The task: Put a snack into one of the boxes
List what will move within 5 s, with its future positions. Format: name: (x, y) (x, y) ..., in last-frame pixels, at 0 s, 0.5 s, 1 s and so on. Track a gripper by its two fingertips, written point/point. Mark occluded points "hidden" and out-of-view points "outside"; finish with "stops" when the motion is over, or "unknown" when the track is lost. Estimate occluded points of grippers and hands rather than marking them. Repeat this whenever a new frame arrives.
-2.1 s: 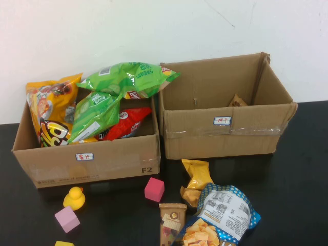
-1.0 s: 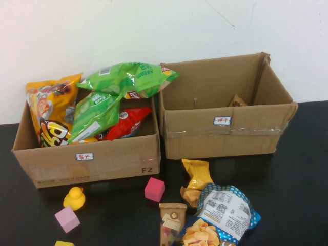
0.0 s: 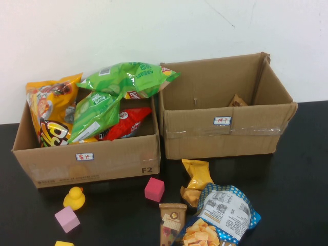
blue Vikar chip bag: (209, 225) (209, 225) (209, 225) (209, 225) (209, 225) (209, 225) (209, 225) (209, 225) (209, 225) (199, 222) (195, 219)
brown wafer biscuit pack: (172, 231) (172, 231) (172, 231) (172, 231) (172, 231) (172, 231) (172, 231) (172, 231) (172, 231) (172, 231) (165, 228)
small bronze snack packet: (195, 198) (195, 198) (195, 198) (195, 198) (195, 198) (195, 198) (195, 198) (195, 198) (195, 198) (193, 197) (184, 196)
robot's left gripper: outside outside outside (6, 204)/(6, 204) (12, 204)/(12, 204) (33, 191)/(33, 191) (46, 184)/(46, 184) (53, 200)/(53, 200) stops
robot's right gripper: outside outside outside outside outside outside (254, 225)/(254, 225) (221, 194)/(224, 192) (215, 207)/(247, 217) (208, 199)/(237, 212) (212, 203)/(217, 205)

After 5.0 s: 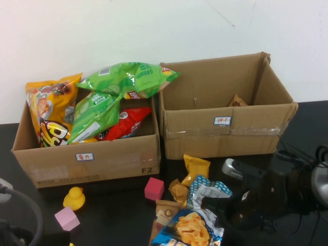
blue Vikar chip bag: (195, 219) (199, 225) (180, 162) (110, 61) (73, 59) (71, 76) stops
robot's left gripper: (53, 201)/(53, 201) (48, 189)/(48, 189) (28, 187)/(28, 187) outside (2, 197)/(2, 197) outside/(0, 199) (25, 218)/(25, 218) (55, 225)/(55, 225) (100, 206)/(100, 206) (131, 202)/(155, 211) (144, 200)/(174, 208)
robot's right gripper: (212, 203)/(217, 205) (210, 193)/(211, 194) (199, 125)/(199, 125) (134, 15)/(134, 15) (101, 41)/(106, 43) (82, 28)/(110, 26) (215, 31)/(219, 30) (264, 48)/(264, 47) (309, 126)/(309, 126) (323, 198)/(323, 198) (325, 193)/(325, 192)

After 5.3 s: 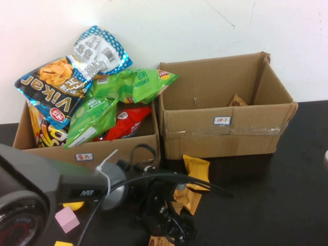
brown wafer biscuit pack: (165, 228) (168, 223) (186, 172) (215, 60) (207, 115) (207, 123) stops
robot's left gripper: (145, 202)/(175, 208) (150, 204)/(169, 208) (168, 165)/(189, 171) (188, 13)/(211, 17) (178, 15)/(205, 23) outside outside (58, 120)/(58, 120) (57, 127)/(57, 127) (22, 147)/(22, 147) outside
robot's right gripper: (327, 191)/(327, 191) (325, 186)/(325, 186) (327, 176)/(327, 176) (319, 161)/(319, 161) (320, 158)/(320, 158) (313, 142)/(313, 142) outside outside outside stops

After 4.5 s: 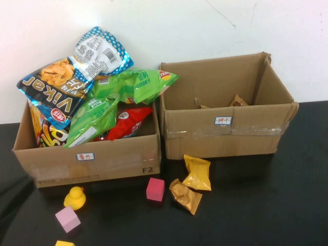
robot's left gripper: (15, 151)/(15, 151) outside outside stops

